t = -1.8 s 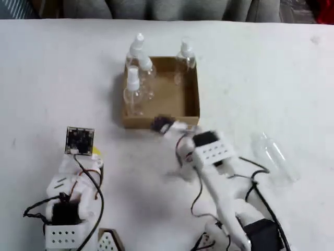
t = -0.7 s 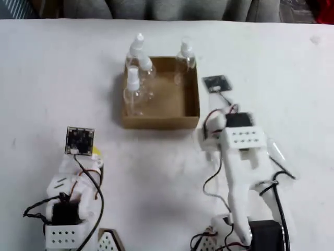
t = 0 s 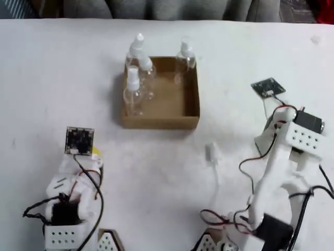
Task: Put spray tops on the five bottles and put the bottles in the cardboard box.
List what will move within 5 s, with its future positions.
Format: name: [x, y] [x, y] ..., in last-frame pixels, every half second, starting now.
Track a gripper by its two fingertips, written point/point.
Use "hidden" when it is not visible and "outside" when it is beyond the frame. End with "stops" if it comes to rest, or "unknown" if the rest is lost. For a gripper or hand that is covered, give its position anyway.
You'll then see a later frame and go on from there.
white spray top with tube: [214, 167] [214, 167] [214, 167] [214, 167] [214, 167] [214, 167] [214, 167] [213, 167] [212, 167] [208, 167] [200, 168]
left gripper: [90, 146]/[94, 146] [90, 146]/[94, 146] [90, 146]/[94, 146] [97, 146]/[101, 147] [106, 145]/[111, 146] [137, 138]/[143, 140] [193, 141]/[200, 143] [197, 145]/[207, 147] [201, 149]/[213, 151] [201, 151]/[214, 152] [194, 147]/[205, 149]
right gripper: [261, 154]/[288, 140] [259, 161]/[285, 147] [261, 158]/[283, 149] [273, 158]/[296, 148] [284, 158]/[306, 147] [284, 158]/[307, 147] [284, 159]/[307, 148] [284, 159]/[306, 148] [283, 159]/[305, 149] [278, 159]/[300, 149] [266, 158]/[289, 148]

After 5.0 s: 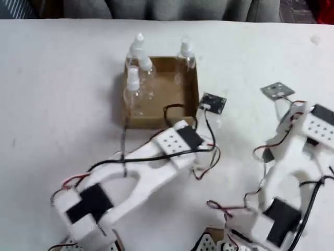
clear plastic bottle: hidden hidden hidden hidden [185, 159] [180, 154] [180, 154] [183, 155] [186, 156] [189, 156] [192, 155]
white spray top with tube: [200, 168] [166, 140] [133, 112] [113, 89] [116, 89] [131, 94] [138, 100] [158, 115] [174, 128] [178, 129] [182, 129]
left gripper: [194, 147]/[205, 149] [159, 116]/[170, 116] [122, 85]/[133, 83] [89, 67]/[99, 59] [92, 66]/[101, 59] [109, 71]/[117, 63] [124, 81]/[134, 74] [146, 98]/[159, 94] [164, 113]/[181, 111] [168, 115]/[189, 114] [170, 117]/[197, 117]
right gripper: [266, 158]/[289, 148] [225, 155]/[249, 144] [189, 153]/[213, 141] [175, 157]/[199, 142] [167, 153]/[190, 138] [162, 154]/[181, 138] [162, 155]/[181, 138] [164, 156]/[183, 137] [167, 157]/[186, 138] [170, 158]/[189, 138] [173, 158]/[193, 138]

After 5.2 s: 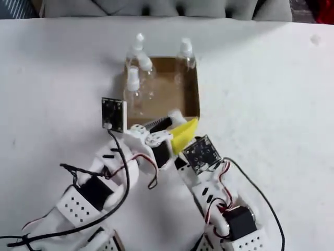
clear plastic bottle: [194, 154] [194, 152] [194, 152] [194, 152] [194, 154] [192, 156] [192, 157] [195, 155] [201, 150] [202, 137] [201, 122]
white spray top with tube: [183, 129] [185, 128] [188, 128] [185, 128] [183, 129] [182, 131] [183, 131] [188, 130] [192, 129] [196, 115] [200, 98]
left gripper: [171, 118]/[198, 118] [173, 115]/[196, 117] [180, 125]/[201, 129] [175, 122]/[196, 126] [172, 122]/[194, 125] [174, 127]/[197, 130] [176, 129]/[199, 133] [175, 128]/[198, 133] [166, 127]/[190, 132] [176, 138]/[193, 144] [192, 153]/[200, 158]
right gripper: [175, 156]/[195, 137] [176, 155]/[196, 136] [176, 154]/[196, 135] [176, 154]/[197, 135] [176, 155]/[196, 135] [174, 159]/[194, 137] [174, 159]/[195, 138] [178, 155]/[199, 136] [183, 145]/[206, 132] [184, 131]/[209, 121] [185, 115]/[212, 107]

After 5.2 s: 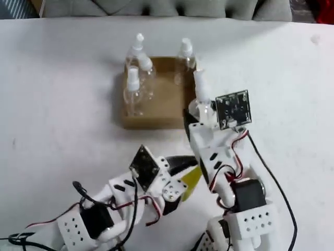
clear plastic bottle: [201, 116] [193, 123] [195, 121] [192, 102] [188, 88] [185, 85] stops
white spray top with tube: [201, 92] [194, 99] [198, 100] [197, 81] [189, 67] [185, 66] [186, 68] [187, 70] stops
left gripper: [198, 159]/[202, 164] [191, 153]/[195, 158] [182, 147]/[186, 151] [138, 136]/[142, 137] [92, 135]/[97, 135] [90, 139]/[95, 139] stops
right gripper: [185, 109]/[212, 101] [176, 115]/[205, 106] [178, 111]/[209, 103] [179, 90]/[207, 84] [175, 77]/[199, 71] [172, 75]/[196, 70] [173, 76]/[196, 70] [172, 76]/[196, 70] [173, 76]/[200, 69] [174, 77]/[208, 69] [175, 81]/[214, 72]

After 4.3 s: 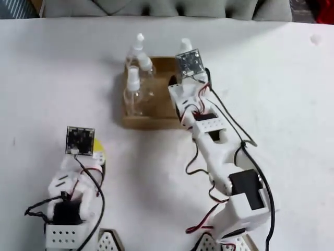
left gripper: [90, 139]/[95, 139] [90, 139]/[95, 139] [90, 139]/[95, 139] [90, 139]/[95, 139] [90, 139]/[95, 139] [90, 139]/[95, 139] [90, 139]/[95, 139] [91, 140]/[95, 140] [96, 154]/[100, 154] [96, 166]/[100, 167] [96, 168]/[100, 169]
right gripper: [173, 76]/[206, 68] [175, 80]/[212, 71] [176, 83]/[217, 74] [178, 92]/[223, 82] [187, 108]/[234, 98] [208, 116]/[257, 113] [212, 139]/[260, 136] [216, 150]/[249, 147] [214, 167]/[227, 163] [213, 174]/[220, 171] [213, 175]/[220, 172]

